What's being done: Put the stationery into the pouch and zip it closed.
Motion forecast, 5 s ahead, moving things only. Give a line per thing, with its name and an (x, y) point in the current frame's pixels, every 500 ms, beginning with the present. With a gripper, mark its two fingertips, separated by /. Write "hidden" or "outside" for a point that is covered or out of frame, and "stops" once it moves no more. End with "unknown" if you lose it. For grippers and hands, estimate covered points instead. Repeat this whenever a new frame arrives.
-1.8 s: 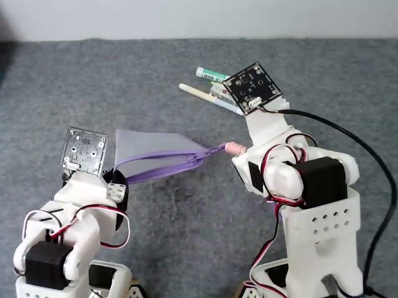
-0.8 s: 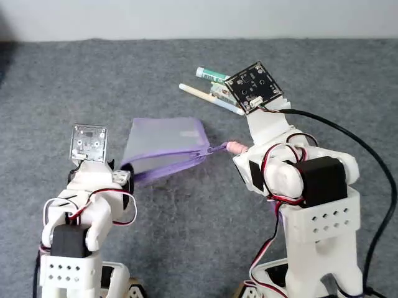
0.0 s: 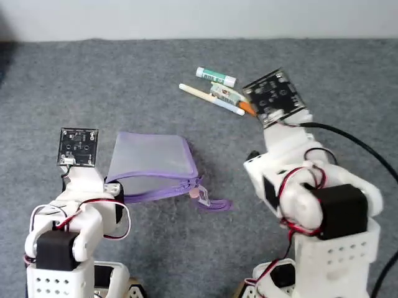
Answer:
purple mesh zipper pouch: (151, 166) (147, 173) (147, 173) (147, 173) (147, 173) (147, 173) (147, 173) (145, 173) (143, 174) (142, 172) (145, 166)
black and orange marker: (265, 119) (265, 119) (265, 119) (260, 130) (255, 141) (257, 140) (261, 137) (237, 145) (205, 156) (177, 153) (152, 130)
cream and pale blue pen: (212, 99) (212, 99) (212, 99) (212, 102) (212, 105) (210, 108) (206, 112) (197, 119) (186, 128) (179, 133) hidden
left gripper: (107, 180)/(114, 181) (101, 184)/(109, 184) (101, 184)/(109, 184) (101, 184)/(109, 184) (101, 184)/(109, 184) (101, 184)/(109, 184) (101, 184)/(109, 184) (99, 182)/(106, 182) (95, 179)/(103, 178) (94, 175)/(101, 174) (96, 169)/(103, 168)
right gripper: (254, 152)/(277, 142) (269, 102)/(292, 99) (249, 110)/(269, 101) (243, 118)/(258, 110) (238, 125)/(246, 119) (238, 121)/(246, 115) (240, 115)/(248, 109) (215, 112)/(224, 106) (182, 111)/(194, 104) (152, 101)/(167, 94) (127, 79)/(141, 72)

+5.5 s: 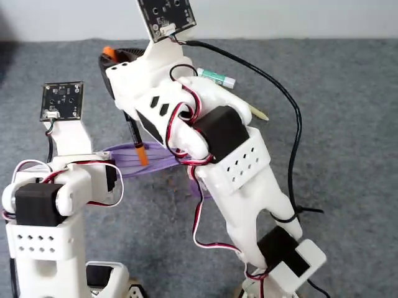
black and orange marker: (127, 106) (134, 111) (141, 116) (160, 136) (197, 177) (219, 201) (191, 173) (151, 135) (134, 132) hidden hidden
right gripper: (102, 57)/(116, 50) (109, 61)/(124, 54) (117, 66)/(132, 58) (137, 85)/(151, 78) (175, 128)/(190, 120) (200, 158)/(215, 149) (171, 139)/(184, 130) (124, 105)/(137, 93) (103, 108)/(115, 96) (108, 113)/(121, 97) (155, 113)/(172, 98)

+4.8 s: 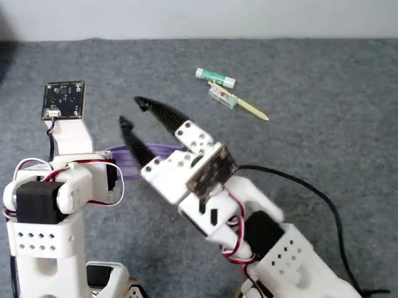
eraser in printed sleeve: (223, 97) hidden hidden (223, 97) (223, 95) (223, 91) (224, 78) (225, 65) (211, 80) (173, 143) hidden
green and white glue stick: (215, 78) (215, 78) (215, 78) (215, 78) (218, 73) (221, 67) (221, 67) (221, 67) hidden (221, 67) (221, 67)
right gripper: (121, 117)/(135, 97) (206, 107)/(227, 99) (223, 102)/(243, 95) (225, 104)/(242, 93) (226, 103)/(238, 93) (227, 100)/(235, 92) (229, 90)/(237, 82) (230, 79)/(239, 72) (219, 97)/(228, 89) (183, 160)/(192, 149) (166, 186)/(173, 173)

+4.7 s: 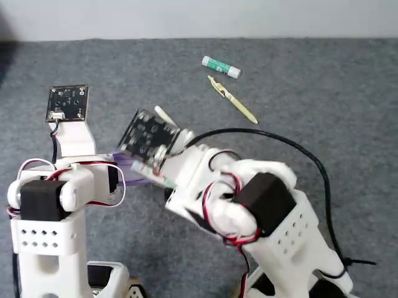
eraser in printed sleeve: (154, 176) hidden hidden hidden hidden hidden (136, 163) stops
right gripper: (166, 192)/(173, 179) (166, 183)/(172, 169) (167, 173)/(170, 160) (167, 170)/(169, 151) (178, 157)/(183, 138) (198, 138)/(208, 121) (217, 118)/(233, 104) (231, 78)/(250, 75) (228, 55)/(247, 57) (230, 62)/(246, 70) (231, 92)/(246, 91)

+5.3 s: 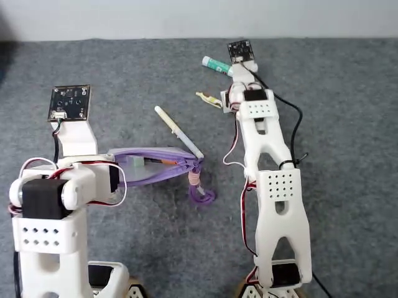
purple mesh zipper pouch: (154, 166) (154, 166) (154, 166) (154, 166) (154, 166) (153, 166) (153, 167) (153, 165) (151, 159) (158, 154) (158, 154)
eraser in printed sleeve: (136, 163) (136, 163) (136, 163) (136, 163) (136, 163) (136, 163) (136, 163) (136, 162) (133, 165) hidden (144, 159)
yellow patterned click pen: (230, 108) (230, 108) (230, 108) (228, 122) (229, 117) (216, 107) (185, 109) (170, 103) (145, 73) (127, 104) (154, 126)
left gripper: (103, 165)/(109, 164) (103, 165)/(109, 164) (103, 165)/(109, 164) (103, 165)/(109, 164) (103, 165)/(109, 164) (103, 165)/(110, 164) (103, 166)/(110, 165) (103, 164)/(110, 163) (102, 158)/(109, 157) (109, 152)/(116, 151) (110, 151)/(117, 150)
right gripper: (231, 110)/(246, 104) (228, 107)/(244, 100) (227, 116)/(239, 105) (232, 131)/(238, 126) (237, 132)/(242, 128) (227, 131)/(234, 126) (195, 143)/(207, 137) (174, 138)/(188, 135) (145, 106)/(158, 101) (131, 128)/(144, 122) (155, 144)/(171, 132)

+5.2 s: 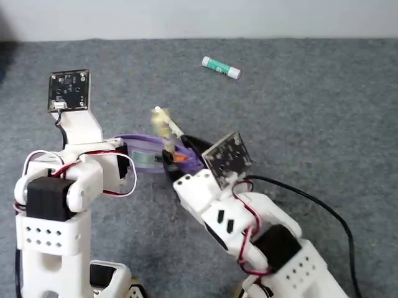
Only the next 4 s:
purple mesh zipper pouch: (159, 154) (158, 153) (157, 152) (156, 152) (152, 150) (143, 145) (136, 153) (135, 156) (135, 156)
black and orange marker: (162, 159) hidden hidden hidden (163, 159) hidden (142, 157) stops
yellow patterned click pen: (165, 135) hidden hidden hidden (169, 156) hidden (121, 166) stops
left gripper: (110, 151)/(117, 150) (109, 151)/(116, 149) (109, 150)/(115, 149) (108, 150)/(115, 149) (105, 151)/(112, 150) (97, 152)/(103, 151) (88, 157)/(95, 156) stops
right gripper: (164, 150)/(182, 136) (154, 141)/(170, 128) (144, 132)/(158, 121) (154, 113)/(169, 104) (172, 102)/(188, 94) (156, 123)/(173, 112) (181, 120)/(200, 112) (188, 126)/(205, 119) (183, 137)/(198, 130)

